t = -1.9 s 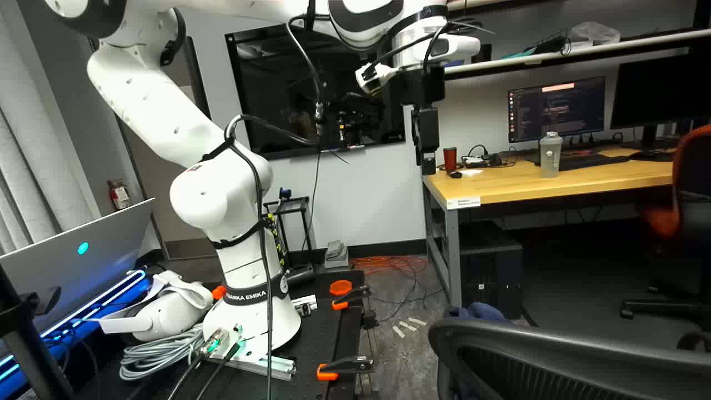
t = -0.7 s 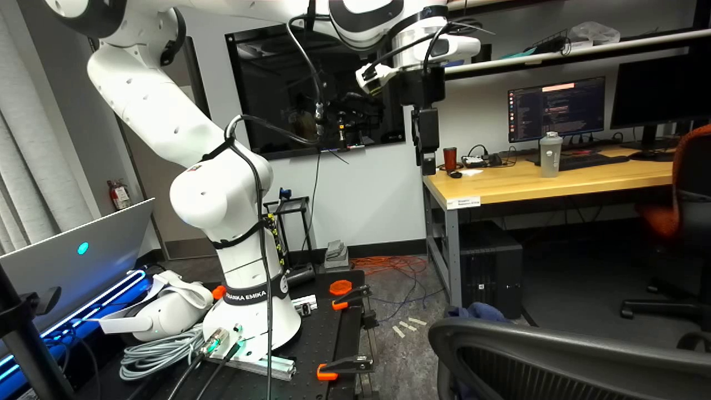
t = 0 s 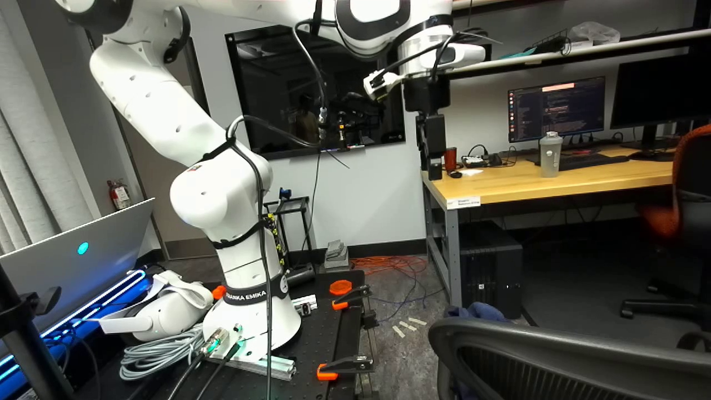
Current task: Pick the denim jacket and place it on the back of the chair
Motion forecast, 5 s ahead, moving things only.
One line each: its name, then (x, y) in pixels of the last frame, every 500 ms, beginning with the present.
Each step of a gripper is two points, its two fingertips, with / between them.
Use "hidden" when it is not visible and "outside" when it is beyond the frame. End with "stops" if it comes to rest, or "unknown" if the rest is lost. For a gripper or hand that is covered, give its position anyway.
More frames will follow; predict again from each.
gripper: (436, 179)/(428, 171) (450, 200)/(437, 191) (455, 214)/(441, 203) (455, 213)/(441, 203) (455, 213)/(441, 203) (455, 213)/(441, 203) (455, 213)/(441, 203) (456, 216)/(442, 205) (471, 235)/(456, 221) (488, 264)/(471, 247) (500, 277)/(479, 259)

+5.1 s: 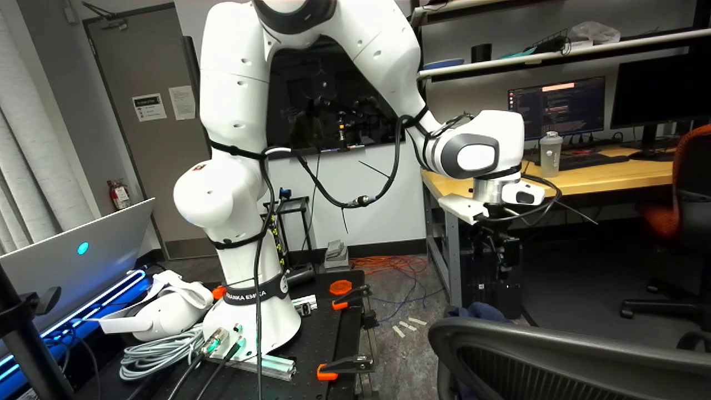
blue denim jacket: (491, 340) (491, 340) (491, 340) (491, 340) (491, 340) (491, 340) (491, 340) (491, 340) (492, 340) (500, 337) (533, 315)
gripper: (501, 278)/(479, 261) (515, 278)/(484, 262) (518, 277)/(487, 262) (515, 291)/(484, 274) (508, 314)/(474, 295) (508, 322)/(471, 303) (504, 326)/(468, 307) (497, 330)/(467, 314) (490, 326)/(481, 321) (502, 315)/(499, 313) (540, 260)/(537, 259)

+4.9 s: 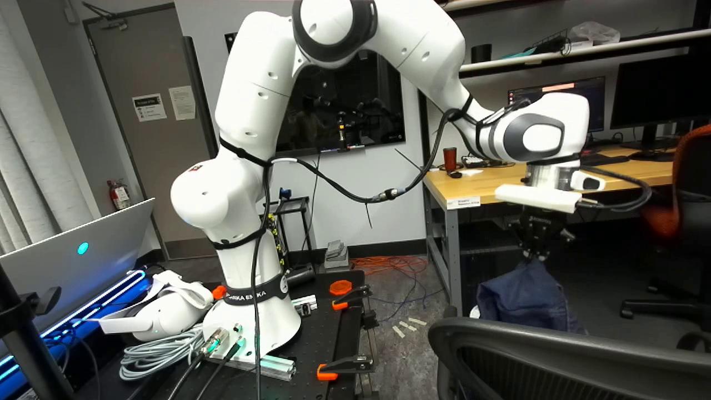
blue denim jacket: (527, 320) (574, 286) (609, 255) (642, 225) (658, 228) (660, 260) (661, 291) (663, 294) (665, 287) (668, 279) (667, 290)
gripper: (534, 271)/(531, 270) (576, 186)/(573, 185) (637, 103)/(632, 104) outside/(687, 1) outside outside outside outside outside outside outside

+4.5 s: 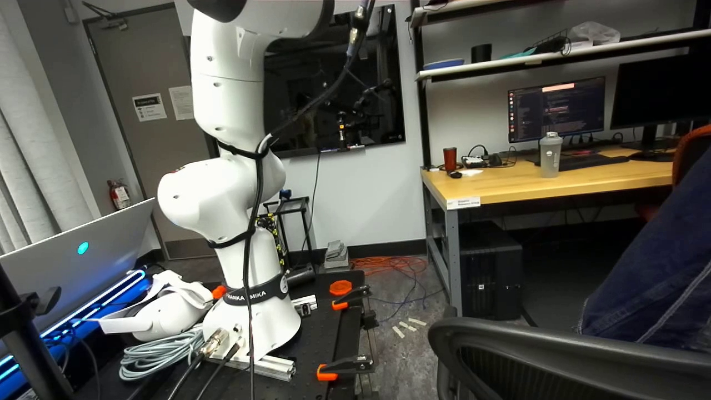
blue denim jacket: (668, 279) (667, 291) (667, 303) (664, 307) (656, 293) (648, 298) (638, 357) stops
gripper: outside outside outside outside outside outside outside outside outside outside outside/(656, 77)

